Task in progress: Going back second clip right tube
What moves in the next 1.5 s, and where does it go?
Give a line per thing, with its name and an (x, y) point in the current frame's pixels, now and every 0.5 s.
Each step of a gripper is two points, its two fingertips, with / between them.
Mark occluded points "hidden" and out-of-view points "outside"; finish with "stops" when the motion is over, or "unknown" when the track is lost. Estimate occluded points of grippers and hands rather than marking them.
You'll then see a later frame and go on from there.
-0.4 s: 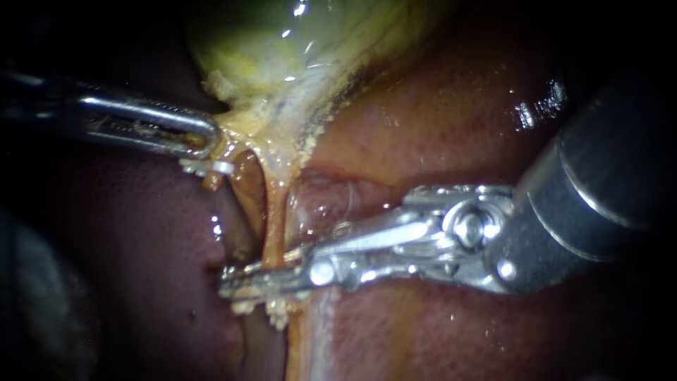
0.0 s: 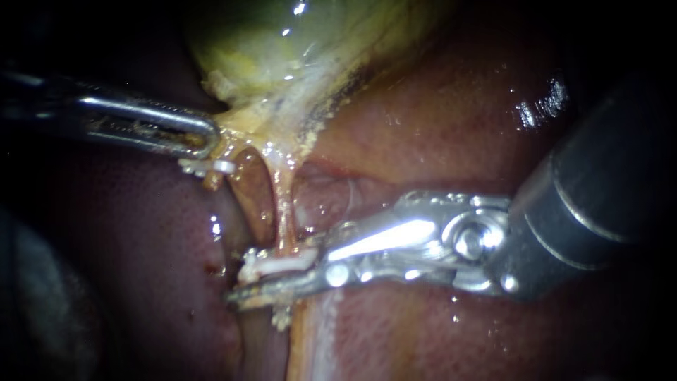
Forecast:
white surgical clip: (277, 264) (291, 258) stops
right gripper: (244, 255)/(228, 300) (275, 224)/(255, 283) (350, 209)/(341, 275) (395, 200)/(392, 270)

